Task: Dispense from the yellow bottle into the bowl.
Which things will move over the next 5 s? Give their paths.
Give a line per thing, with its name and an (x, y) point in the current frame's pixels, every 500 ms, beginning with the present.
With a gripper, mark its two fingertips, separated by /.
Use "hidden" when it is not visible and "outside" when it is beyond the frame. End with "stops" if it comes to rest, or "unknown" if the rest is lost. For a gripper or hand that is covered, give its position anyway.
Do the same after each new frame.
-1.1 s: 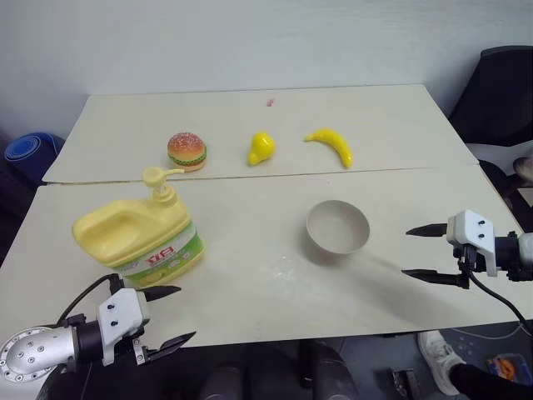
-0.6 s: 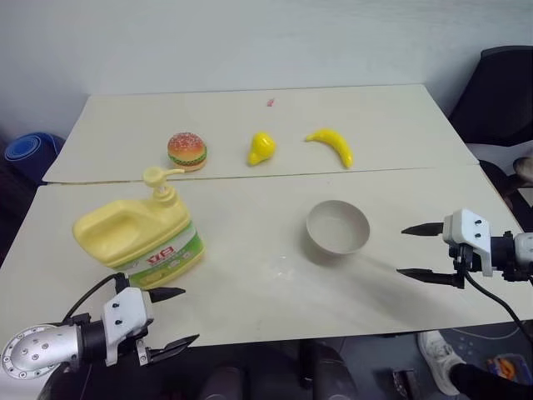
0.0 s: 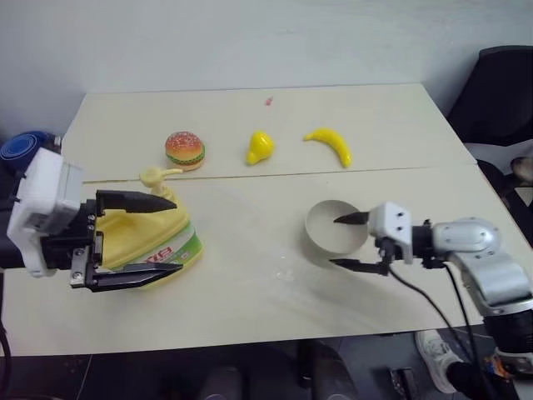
grey bowl: (337, 227) (329, 226) (326, 223) (311, 206) (246, 179) (192, 174) (170, 176) (163, 171) (161, 172) (163, 175) (169, 176)
yellow bottle pump head: (155, 177) (142, 179) (140, 180) (138, 181) (128, 183) (119, 186) (114, 187) (112, 189) (114, 192) stops
left gripper: (177, 206)/(183, 267) (201, 218)/(195, 281) (207, 216)/(200, 279) (168, 163)/(171, 225) (130, 145)/(135, 174) (120, 166)/(122, 172) (114, 173)/(115, 178) (109, 173)/(110, 177) (113, 182)/(114, 186) (118, 183)/(119, 187) (126, 176)/(127, 180)
right gripper: (333, 221)/(328, 260) (321, 239)/(318, 260) (315, 239)/(308, 249) (301, 225)/(294, 232) (245, 203)/(241, 214) (199, 200)/(198, 214) (182, 203)/(182, 218) (176, 198)/(176, 213) (173, 199)/(174, 214) (175, 202)/(176, 216) (180, 203)/(180, 218)

